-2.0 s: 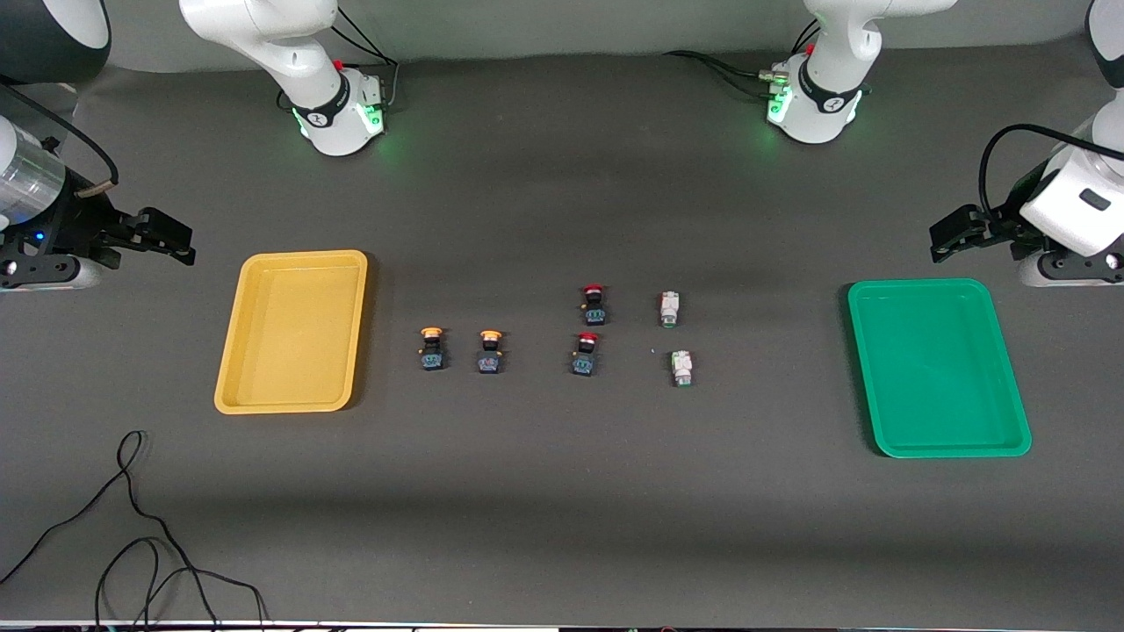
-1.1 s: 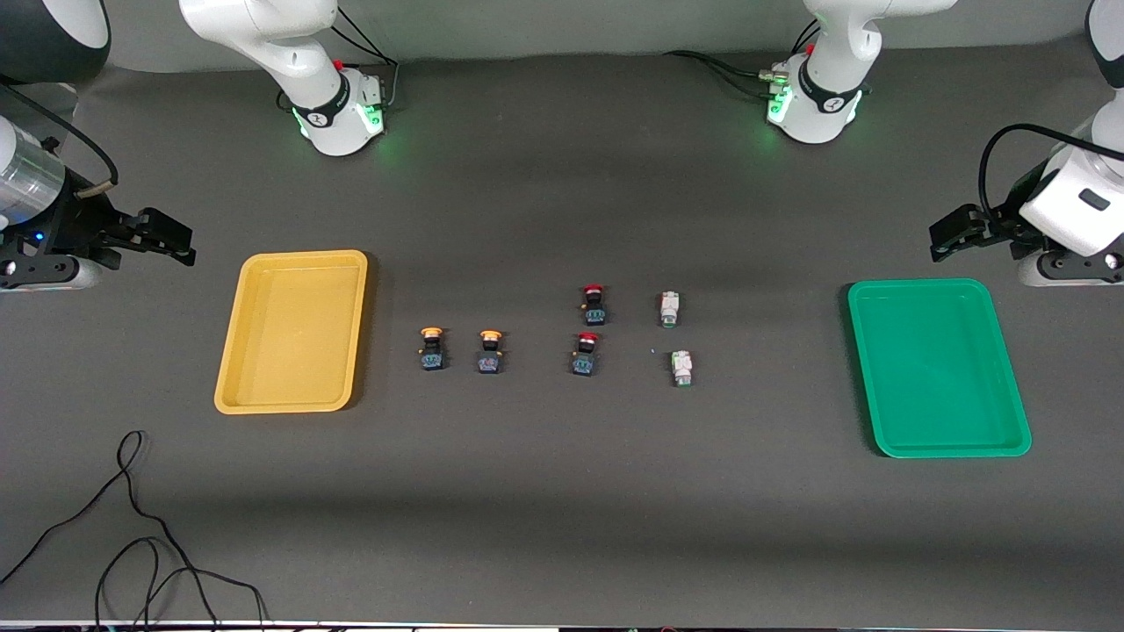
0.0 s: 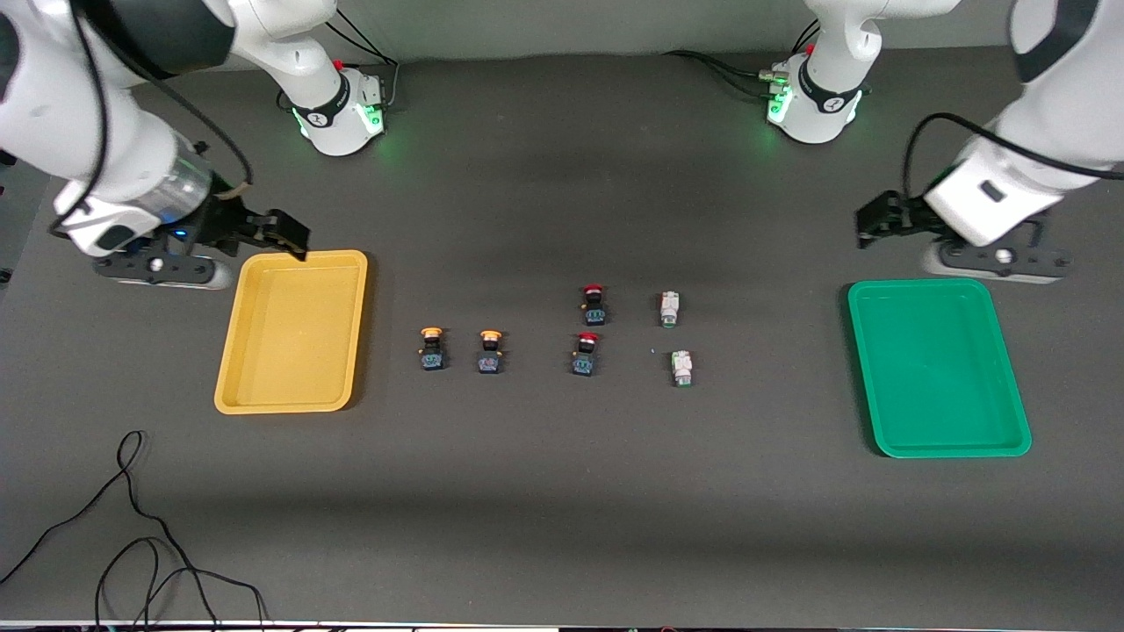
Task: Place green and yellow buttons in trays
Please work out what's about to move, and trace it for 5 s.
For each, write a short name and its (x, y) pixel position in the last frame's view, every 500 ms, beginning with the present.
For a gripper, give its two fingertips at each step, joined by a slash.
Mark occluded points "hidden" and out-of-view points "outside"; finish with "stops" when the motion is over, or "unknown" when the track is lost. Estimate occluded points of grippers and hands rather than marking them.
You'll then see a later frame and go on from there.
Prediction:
yellow-capped black button: (432, 348) (432, 348) (432, 348) (432, 348) (432, 348) (430, 344) (420, 326) (348, 296) (319, 299) (307, 313) (301, 325)
white-bodied green button: (669, 309) (669, 309) (669, 309) hidden hidden hidden hidden (666, 321) (757, 318) (875, 314) (962, 320)
robot's left gripper: (860, 243)/(930, 249) (700, 240)/(764, 241) (662, 238)/(723, 233) (649, 273)/(700, 268) (642, 298)/(688, 295) (640, 306)/(684, 303) (645, 304)/(671, 302) (649, 307)/(665, 306) (686, 295)/(704, 292) (815, 286)/(836, 283) (959, 299)/(980, 298)
robot's right gripper: (239, 251)/(302, 255) (312, 270)/(371, 275) (356, 312)/(409, 317) (390, 338)/(438, 343) (407, 352)/(451, 357) (419, 357)/(450, 361) (408, 343)/(430, 345) (337, 303)/(362, 305) (246, 306)/(271, 305) (259, 325)/(281, 324) (300, 337)/(319, 335)

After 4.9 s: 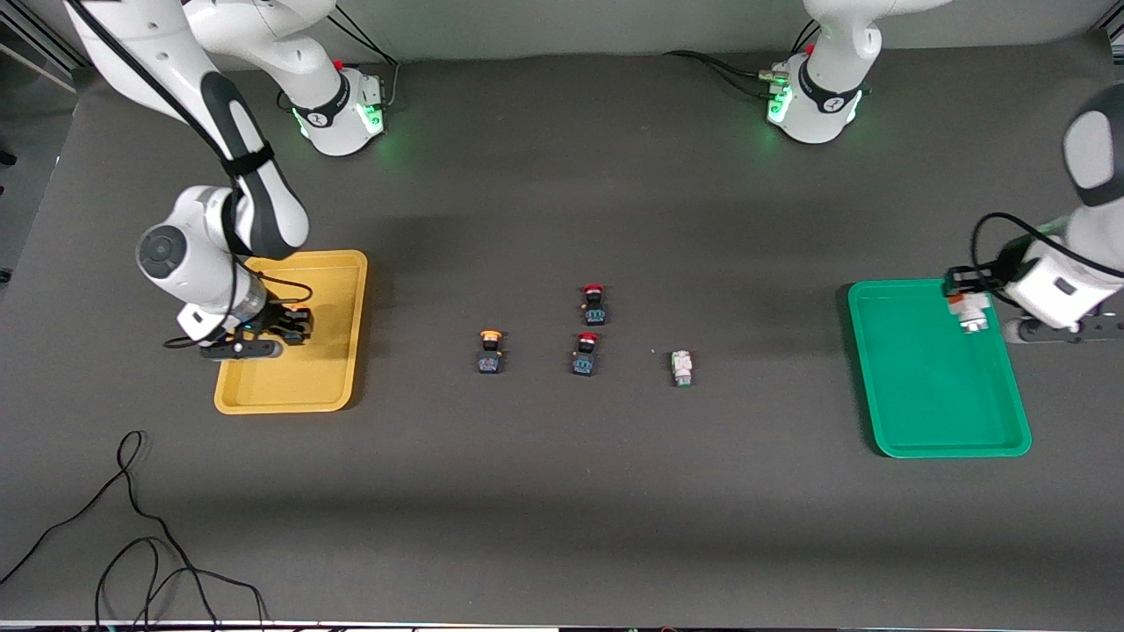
yellow-capped black button: (297, 325) (317, 328) (321, 331) hidden hidden (321, 332) stops
yellow-capped black button: (490, 351) (490, 351) (490, 351) (490, 351) (490, 351) (490, 351) (490, 351) (490, 351) (485, 352) (419, 329) (288, 301)
white-bodied green button: (969, 311) (936, 353) (912, 362) (906, 362) (906, 362) hidden (906, 362) stops
robot's left gripper: (951, 292)/(973, 290) (918, 342)/(936, 341) (894, 350)/(913, 347) (910, 354)/(959, 347) (1000, 340)/(1064, 332) (869, 367)/(929, 365) (710, 360)/(765, 350) (671, 348)/(723, 339) (652, 356)/(699, 350) (653, 363)/(697, 358) (667, 362)/(684, 361)
robot's right gripper: (288, 335)/(308, 334) (312, 339)/(331, 337) (305, 337)/(341, 333) (287, 320)/(328, 316) (307, 309)/(355, 312) (400, 319)/(449, 328) (460, 341)/(504, 349) (477, 351)/(517, 359) (487, 359)/(505, 363) (423, 327)/(443, 332) (282, 299)/(305, 302)

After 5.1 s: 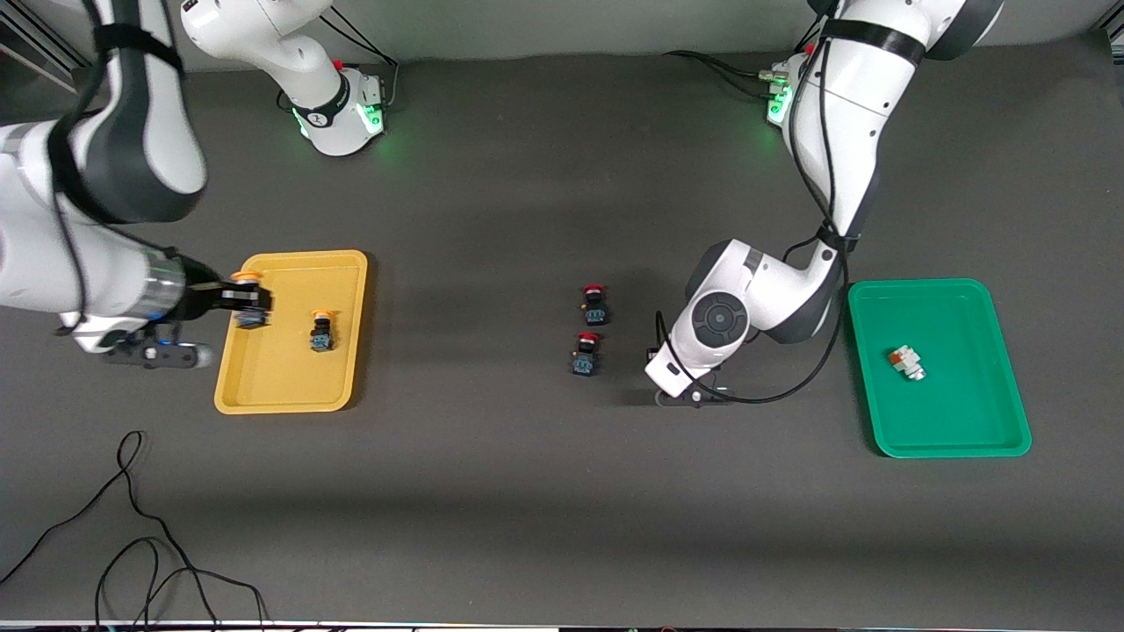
yellow-capped black button: (249, 300) (220, 319) (247, 332) (267, 339) stops
white-bodied green button: hidden hidden (928, 329) (986, 346) (975, 361) (956, 367) stops
robot's left gripper: (670, 364)/(687, 364) (728, 344)/(748, 342) (918, 315)/(940, 316) (1005, 323)/(1026, 324) (962, 357)/(980, 358) (945, 361)/(982, 363) (1037, 326)/(1105, 329) (1083, 241)/outside (1015, 230)/(1108, 242) (960, 251)/(1043, 261) (954, 259)/(1034, 261)
robot's right gripper: (250, 302)/(273, 304) (216, 324)/(237, 323) (239, 335)/(258, 334) (267, 344)/(286, 344) (265, 345)/(287, 345) (250, 342)/(293, 339) (208, 321)/(251, 316) (123, 270)/(180, 265) (74, 247)/(141, 241) stops

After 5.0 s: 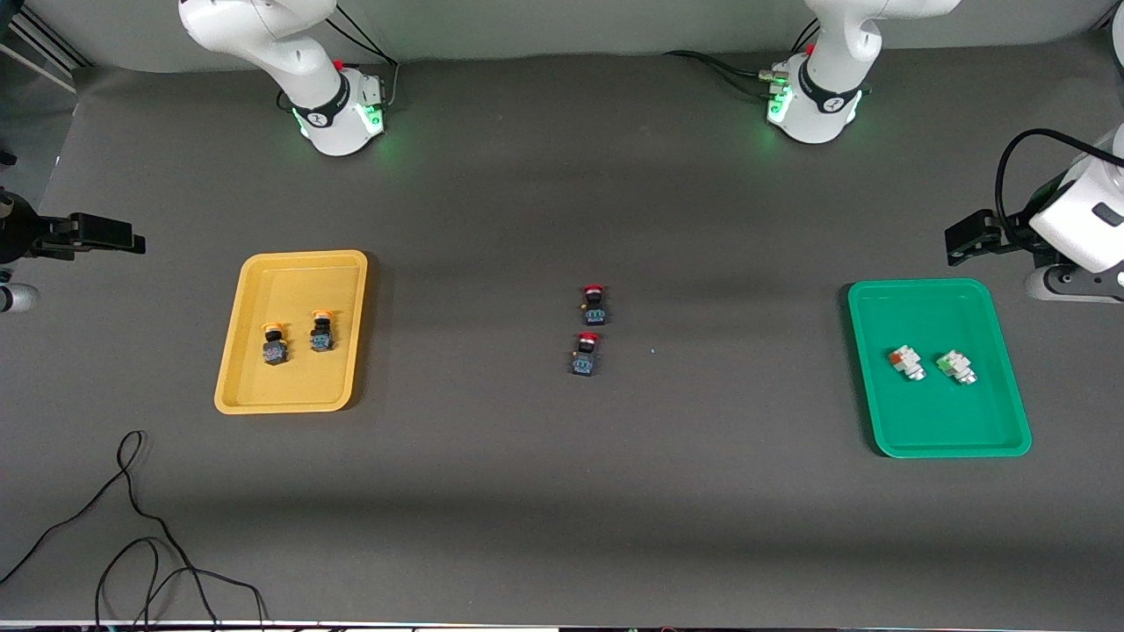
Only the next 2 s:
robot's right gripper: (76, 252)/(142, 246) (74, 243)/(142, 239) (105, 227)/(170, 223) (103, 248)/(170, 245) (108, 258)/(175, 254)

